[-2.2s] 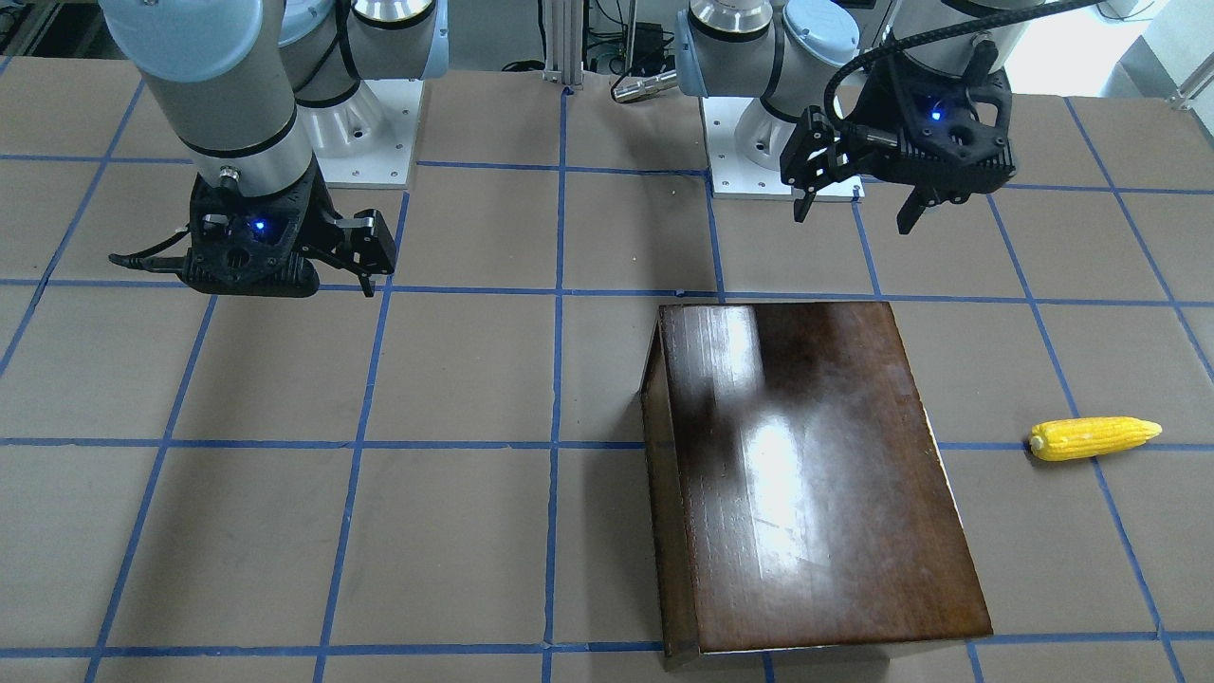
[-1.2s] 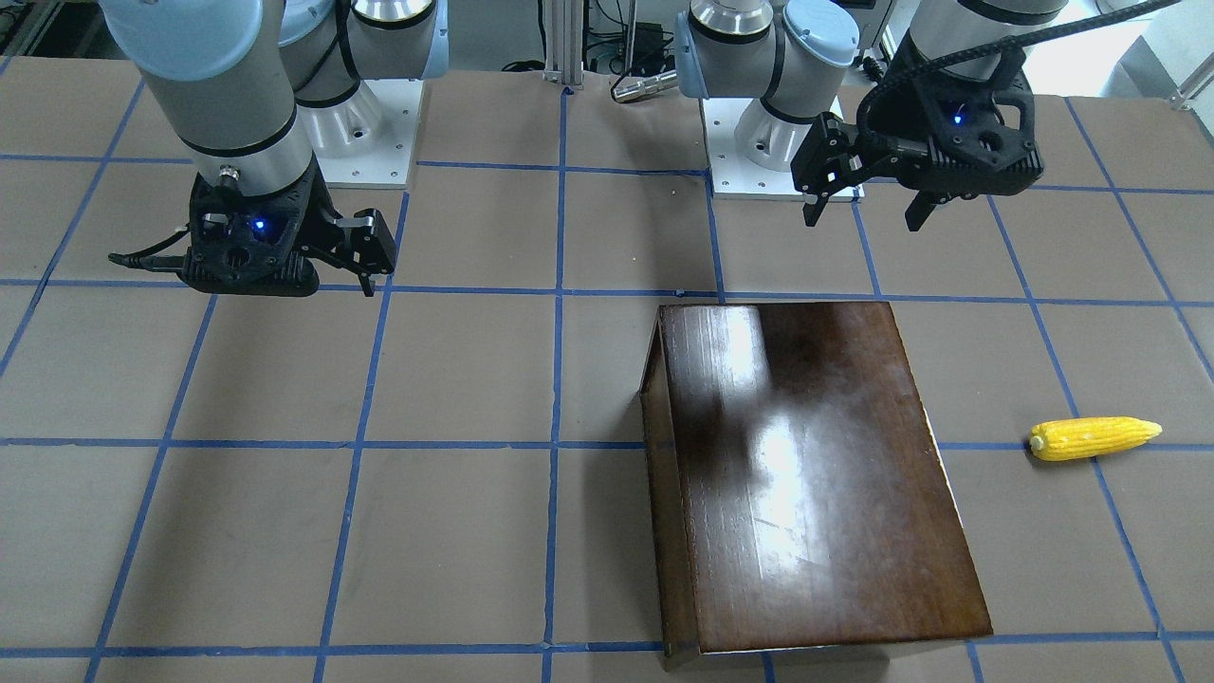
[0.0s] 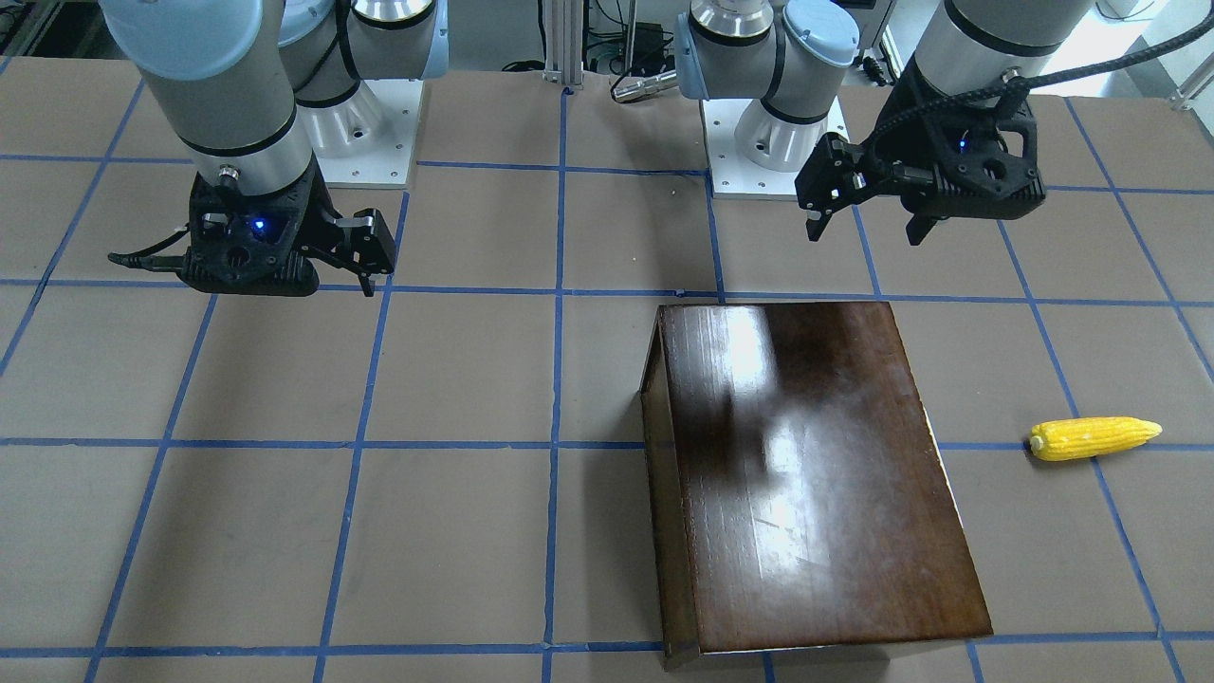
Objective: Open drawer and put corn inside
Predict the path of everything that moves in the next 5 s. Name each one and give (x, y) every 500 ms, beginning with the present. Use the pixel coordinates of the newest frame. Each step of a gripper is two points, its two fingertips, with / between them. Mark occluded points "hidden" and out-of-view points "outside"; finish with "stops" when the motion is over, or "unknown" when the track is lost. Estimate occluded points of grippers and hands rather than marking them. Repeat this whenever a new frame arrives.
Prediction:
robot's left gripper: (905, 241)/(814, 237) (974, 284)/(892, 283) (1017, 326)/(943, 324) (1022, 385)/(953, 375) (1024, 440)/(956, 422) (999, 467)/(937, 454) (993, 477)/(934, 466) (985, 482)/(928, 470) (976, 486)/(920, 475) (976, 485)/(921, 478) (995, 484)/(940, 479)

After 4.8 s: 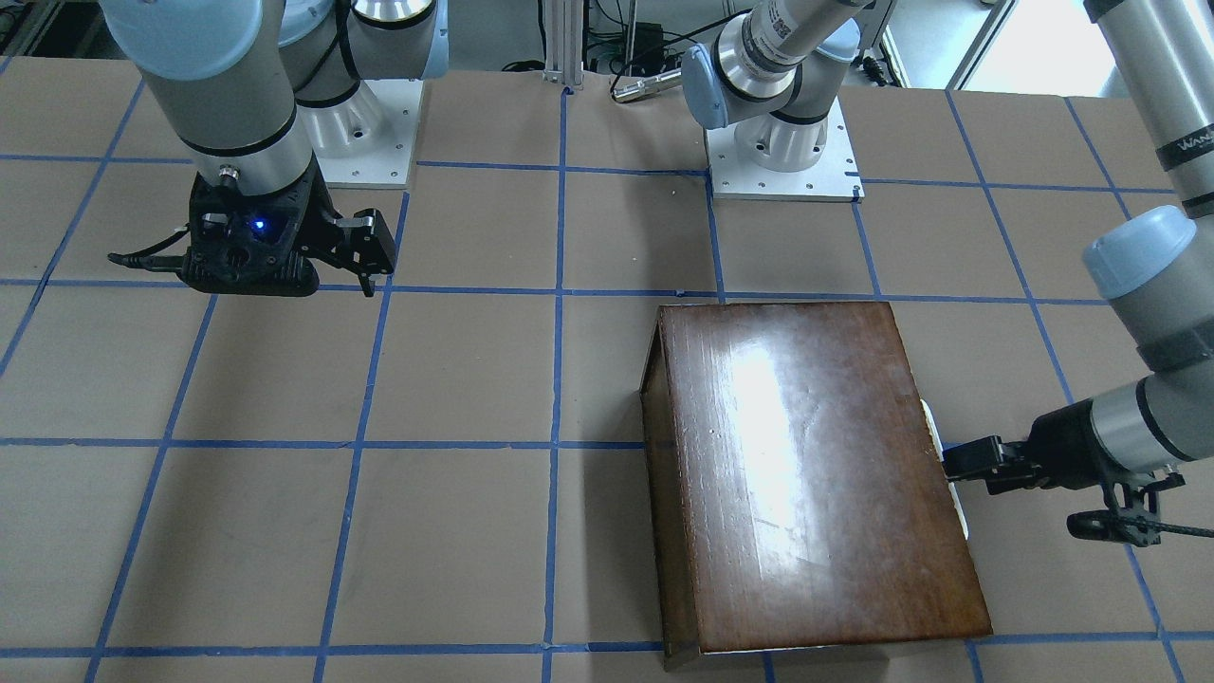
wooden drawer: (899, 467) (922, 467) (942, 467) (958, 467) (973, 467) stops
robot's left gripper: (983, 486)/(927, 479) (1012, 480)/(957, 476) (1027, 476)/(972, 474) (1042, 471)/(987, 469) (1065, 469)/(1010, 468) (1072, 469)/(1017, 468) (1085, 467)/(1029, 466) (1141, 432)/(1069, 422) (1168, 412)/(1092, 383) (1163, 416)/(1097, 370) (1151, 424)/(1097, 368)

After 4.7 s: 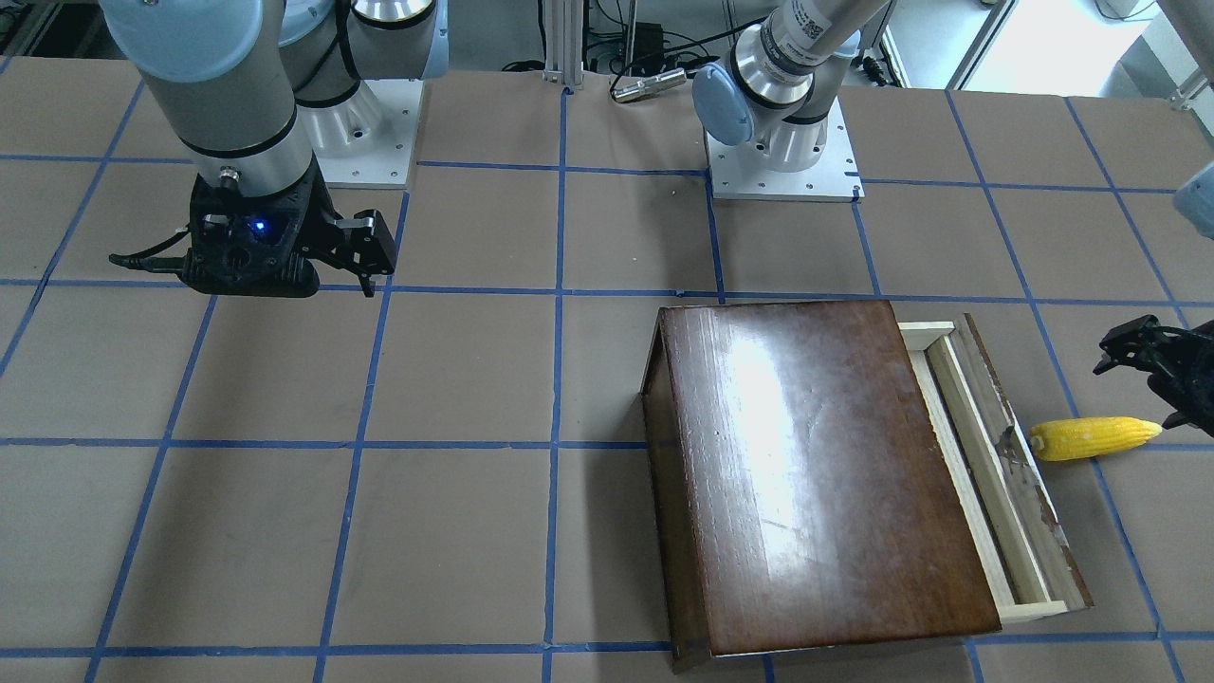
yellow corn cob: (1093, 438) (1093, 438) (1093, 438) (1093, 438) (1093, 439) (1093, 440) (1097, 441) (1106, 443) (1121, 443) (1140, 441) (1160, 439)
robot's left gripper: (1161, 421)/(1098, 371) (1149, 422)/(1099, 365) (1144, 427)/(1101, 367) (1133, 449)/(1092, 390) (1121, 457)/(1080, 400) (1115, 468)/(1075, 413) (1101, 459)/(1083, 433) (1104, 452)/(1093, 437) (1141, 444)/(1127, 429) (1198, 430)/(1177, 416) (1184, 434)/(1159, 423)

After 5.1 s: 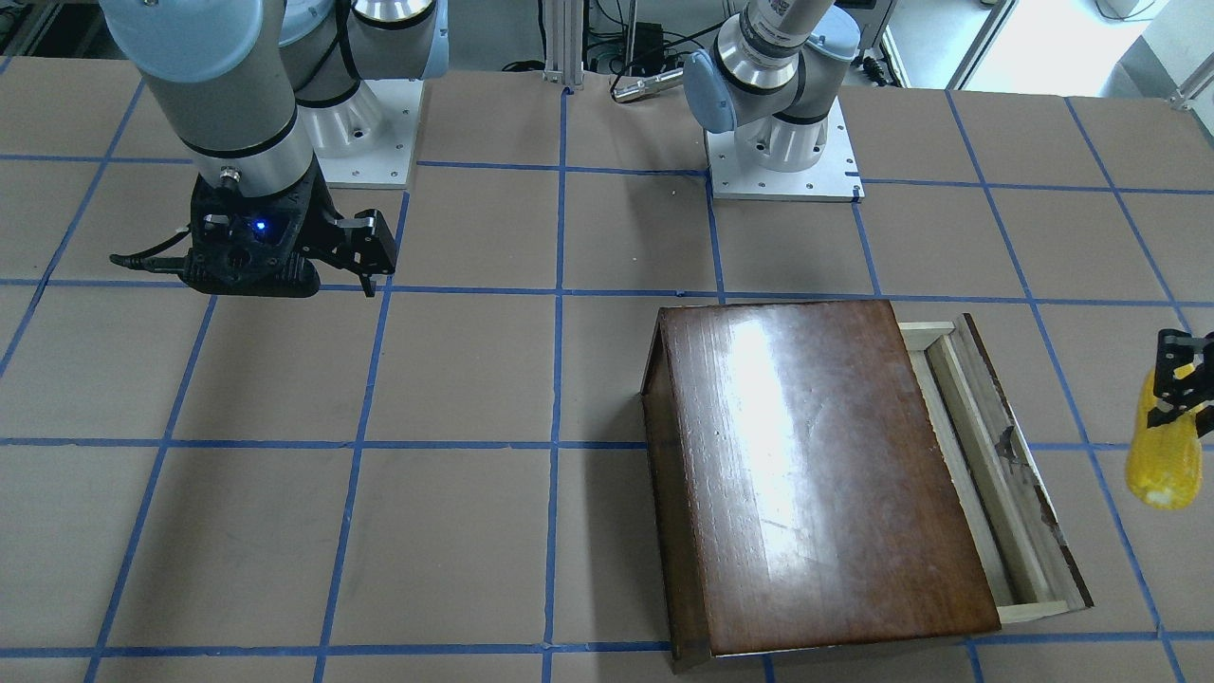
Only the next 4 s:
yellow corn cob: (1163, 438) (1090, 449) (1051, 456) (1014, 463) (986, 471) (967, 480) stops
robot's left gripper: (1174, 436)/(1148, 426) (1092, 450)/(1068, 448) (1039, 455)/(1019, 457) (1006, 467)/(986, 468) (996, 472)/(970, 473) (1038, 465)/(958, 468) (1036, 439)/(949, 439) (916, 361)/(819, 352) (843, 256)/(748, 248)

